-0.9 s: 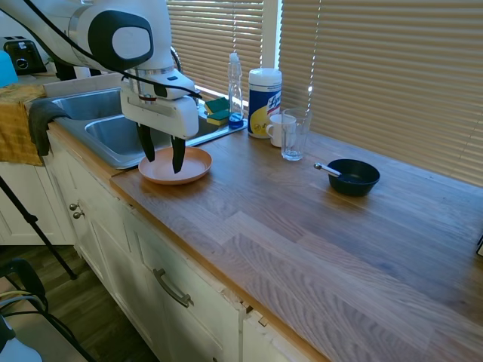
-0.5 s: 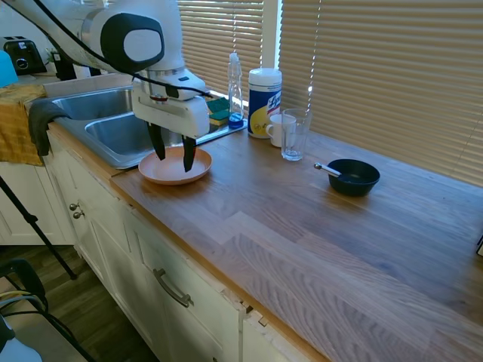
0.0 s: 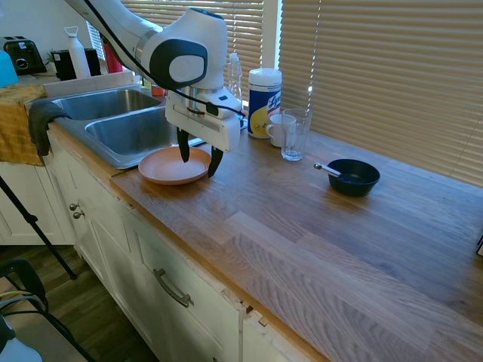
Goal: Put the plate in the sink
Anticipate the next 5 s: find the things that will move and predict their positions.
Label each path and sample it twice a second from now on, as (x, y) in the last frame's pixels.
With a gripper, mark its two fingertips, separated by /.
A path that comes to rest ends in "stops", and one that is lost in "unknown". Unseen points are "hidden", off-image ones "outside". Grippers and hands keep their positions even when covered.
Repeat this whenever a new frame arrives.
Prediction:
orange plate: (175, 165) (175, 165) (174, 165) (174, 164) (178, 164) (178, 150) (164, 138) (144, 127) (141, 143) (146, 146) hidden
gripper: (210, 172)/(187, 158) (213, 180)/(190, 165) (207, 179)/(185, 165) (204, 177)/(193, 170) (208, 173)/(206, 172) (210, 161)/(210, 161) (190, 118)/(190, 118) (163, 109)/(163, 109) (161, 136)/(161, 136) (166, 138)/(166, 138) (174, 136)/(167, 133)

